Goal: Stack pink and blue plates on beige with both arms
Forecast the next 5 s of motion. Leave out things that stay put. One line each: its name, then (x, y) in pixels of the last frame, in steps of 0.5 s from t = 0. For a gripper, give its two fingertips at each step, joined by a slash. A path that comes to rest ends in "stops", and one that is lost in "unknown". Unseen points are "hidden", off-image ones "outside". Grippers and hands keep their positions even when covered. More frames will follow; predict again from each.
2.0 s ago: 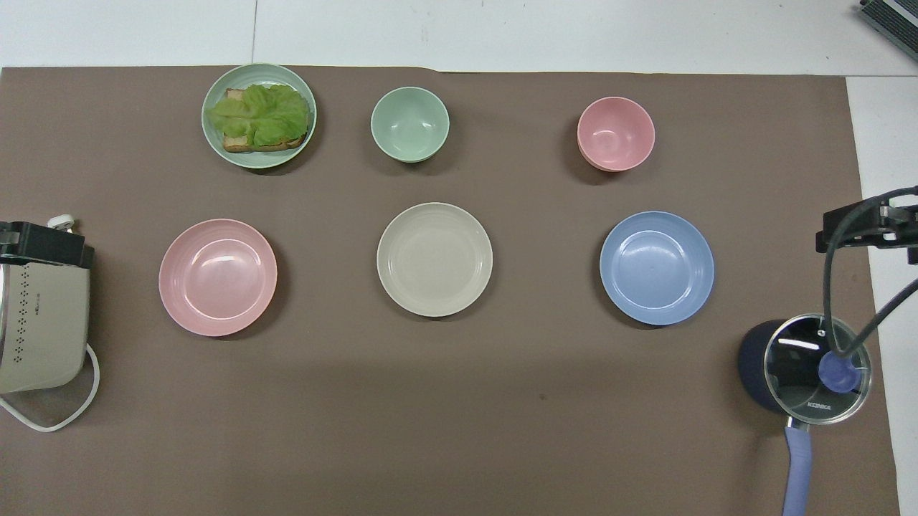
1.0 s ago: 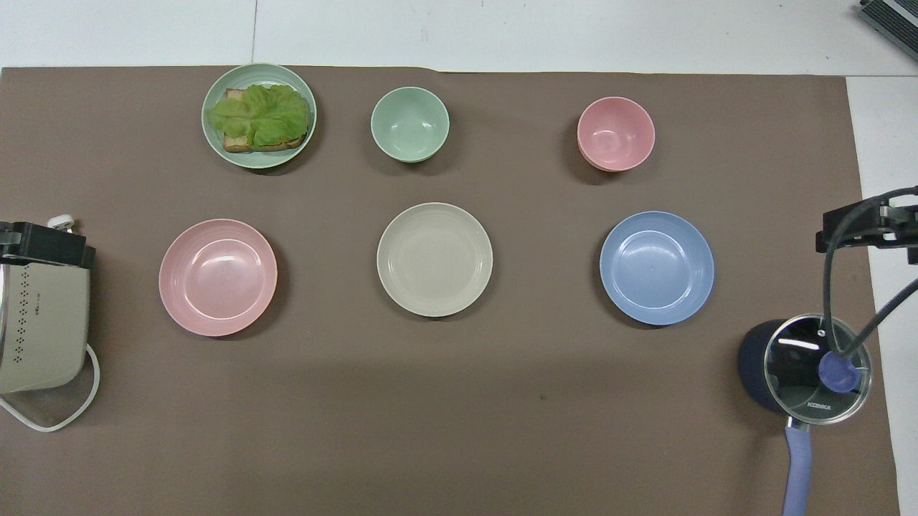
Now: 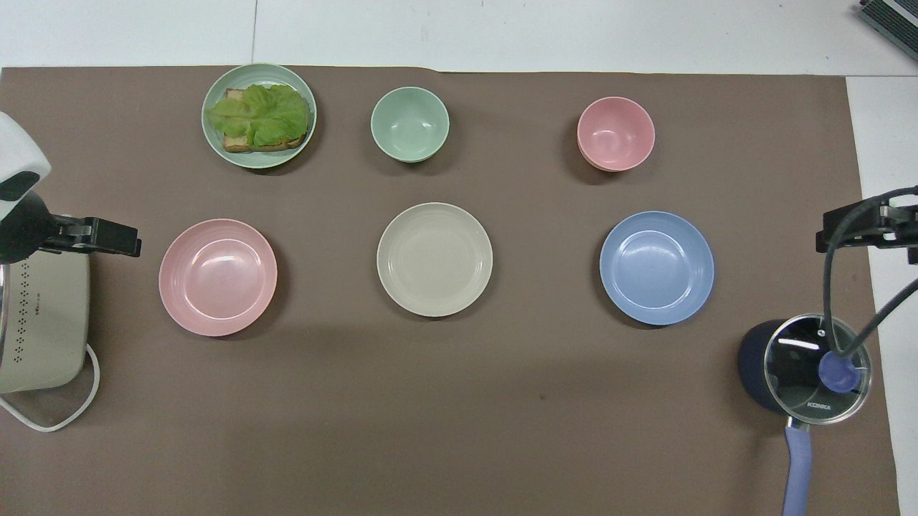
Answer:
pink plate: (218, 277) (218, 277) (218, 277) (218, 277) (220, 277) (215, 259) (216, 239) (297, 212) (363, 208) (387, 213) (401, 218)
robot's left gripper: (134, 245)/(60, 243) (149, 241)/(86, 244) (186, 256)/(132, 260) (189, 258)/(137, 263) (181, 262)/(154, 265) (162, 258)/(159, 259) (124, 244)/(121, 245) (240, 231)/(238, 232) (314, 233)/(312, 234) (336, 236)/(334, 238) (352, 244)/(350, 245)

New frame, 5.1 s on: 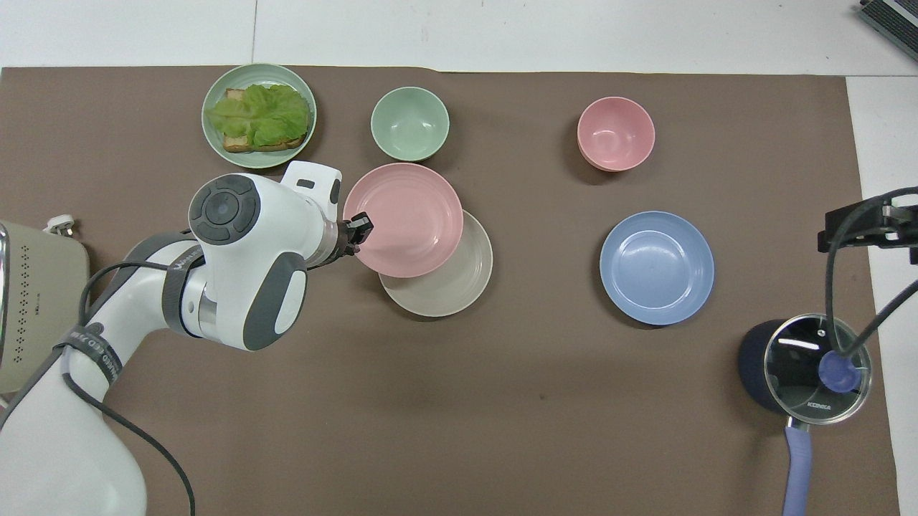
pink plate: (403, 219) (411, 229) (425, 248) (433, 258) stops
robot's left gripper: (353, 245)/(351, 246) (366, 238)/(340, 254) (353, 215)/(310, 246) (346, 213)/(304, 243) (278, 216)/(223, 235) (200, 236)/(134, 244) (135, 249)/(60, 257) (89, 272)/(3, 277) stops
robot's right gripper: (913, 256)/(826, 244) (913, 256)/(826, 244) (914, 256)/(827, 244) (914, 256)/(827, 244) (912, 243)/(827, 230) (858, 242)/(785, 230) (809, 254)/(749, 243) (754, 263)/(703, 255) (737, 265)/(691, 258) (713, 263)/(704, 261) (711, 258)/(708, 257)

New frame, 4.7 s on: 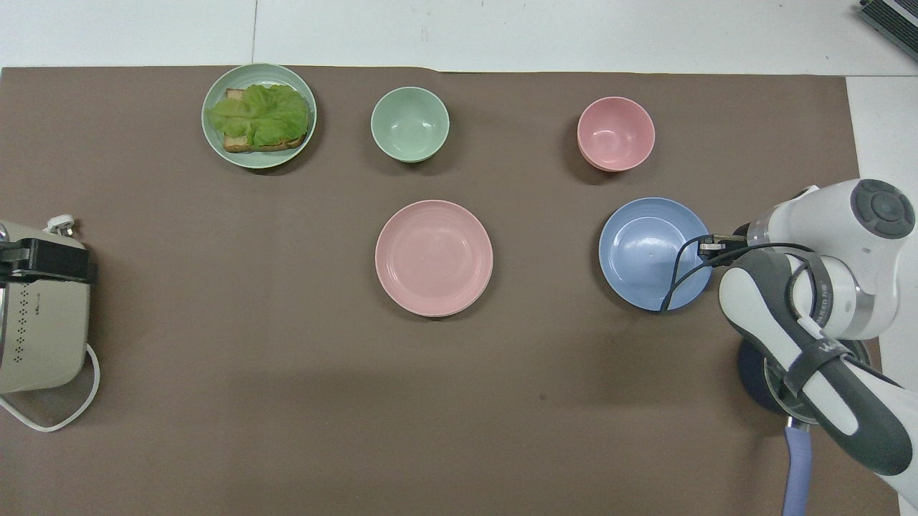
blue plate: (656, 254) (648, 251) (603, 249) (553, 246) (485, 243) (452, 254) (438, 259) stops
robot's right gripper: (711, 262)/(707, 261) (710, 254)/(708, 254) (694, 249)/(692, 249) (614, 251)/(611, 251) (548, 249)/(546, 249) (512, 258)/(509, 258) (497, 262)/(494, 262) (502, 264)/(488, 263) (536, 240)/(485, 236) (671, 226)/(611, 213) (810, 242)/(740, 228)

